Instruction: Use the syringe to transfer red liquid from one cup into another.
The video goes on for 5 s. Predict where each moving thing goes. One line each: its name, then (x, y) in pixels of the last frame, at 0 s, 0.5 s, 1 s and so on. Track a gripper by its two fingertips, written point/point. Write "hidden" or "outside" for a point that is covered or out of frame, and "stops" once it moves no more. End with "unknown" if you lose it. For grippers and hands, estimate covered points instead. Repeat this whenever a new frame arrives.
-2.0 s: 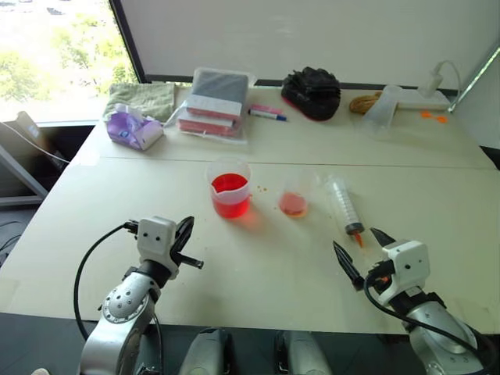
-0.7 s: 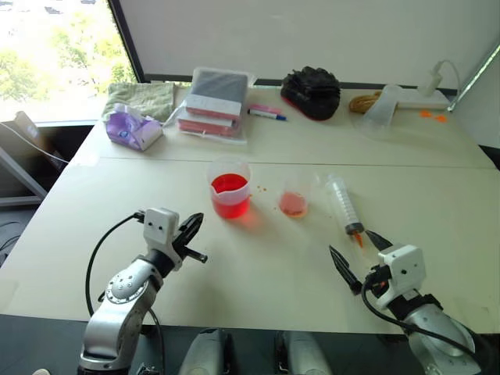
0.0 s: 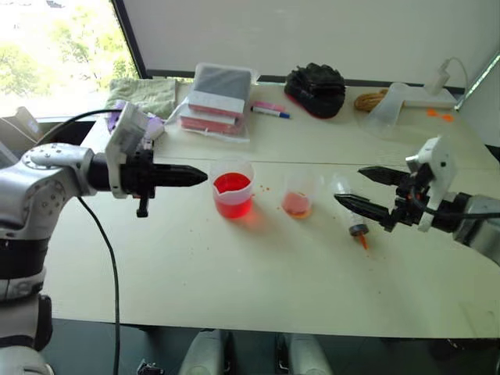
clear syringe with orange tip: (345, 205) (345, 205) (345, 205) (345, 205) (335, 169) (313, 89) (246, 43) (217, 105) (212, 138) (211, 148) (209, 152)
left gripper: (208, 177)/(203, 173) (227, 171)/(223, 167) (229, 168)/(225, 164) (231, 165)/(226, 161) (227, 152)/(222, 148) (216, 123)/(211, 118) (182, 92)/(177, 87) (180, 97)/(173, 81) (195, 108)/(186, 90) (195, 121)/(187, 105) (198, 116)/(193, 99)
right gripper: (334, 195)/(358, 170) (341, 189)/(367, 176) (334, 195)/(357, 186) (332, 202)/(351, 192) (321, 174)/(339, 164) (294, 98)/(316, 88) (223, 48)/(253, 36) (199, 118)/(224, 104) (197, 148)/(219, 135) (197, 155)/(219, 144) (196, 159)/(218, 146)

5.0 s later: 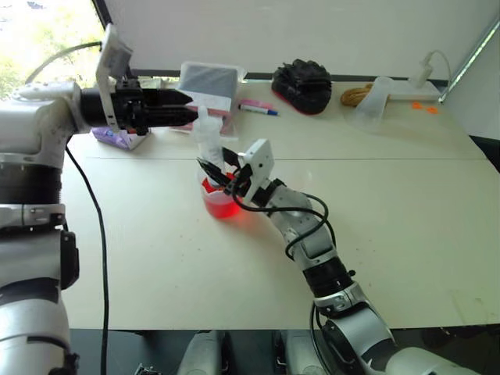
clear syringe with orange tip: (209, 152) (209, 152) (216, 152) (218, 152) (220, 147) (221, 147) (222, 146) (222, 146) (220, 148) (220, 149) (227, 135)
left gripper: (198, 116)/(193, 99) (205, 118)/(201, 102) (220, 115)/(214, 104) (221, 112)/(216, 107) (224, 105)/(218, 101) (225, 105)/(219, 100) (226, 102)/(220, 98) (225, 102)/(220, 95) (220, 104)/(214, 92) (203, 109)/(196, 93) (188, 109)/(179, 94)
right gripper: (196, 159)/(218, 146) (196, 159)/(218, 147) (202, 156)/(224, 145) (204, 156)/(226, 145) (206, 153)/(228, 142) (207, 156)/(229, 145) (208, 157)/(230, 147) (207, 157)/(229, 147) (206, 159)/(229, 148) (208, 161)/(229, 150) (213, 146)/(235, 135)

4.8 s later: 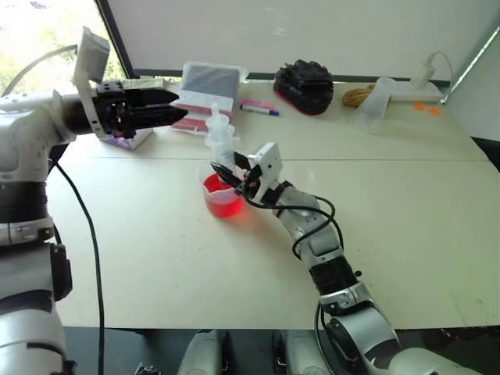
clear syringe with orange tip: (222, 151) (234, 110) (235, 108) (302, 95) (309, 120) (306, 128) (307, 129) (307, 131) (306, 134) stops
left gripper: (188, 112)/(180, 97) (187, 104)/(177, 89) (199, 98)/(190, 84) (220, 97)/(213, 83) (259, 86)/(253, 70) (293, 87)/(288, 70) (318, 96)/(313, 79) (321, 97)/(315, 85) (323, 98)/(317, 91) (323, 108)/(316, 95) (322, 118)/(315, 100)
right gripper: (210, 162)/(231, 151) (217, 123)/(241, 112) (218, 123)/(243, 112) (281, 108)/(308, 99) (289, 131)/(316, 124) (287, 138)/(314, 132) stops

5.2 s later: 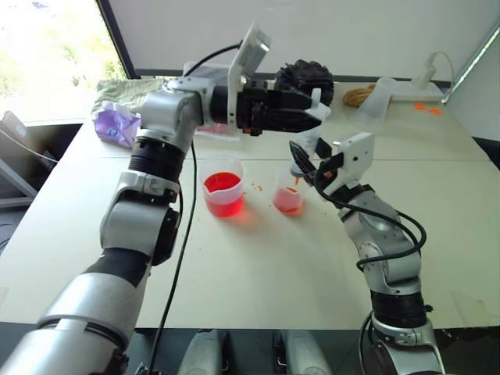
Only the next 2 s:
clear syringe with orange tip: (307, 138) (305, 127) (369, 81) (371, 132) (349, 190)
left gripper: (322, 123)/(314, 102) (288, 101)/(284, 83) (240, 135)/(233, 122) (244, 147)/(236, 132) (246, 158)/(240, 141)
right gripper: (289, 141)/(316, 135) (286, 132)/(313, 127) (348, 81)/(375, 78) (353, 131)/(375, 127) (335, 189)/(354, 179)

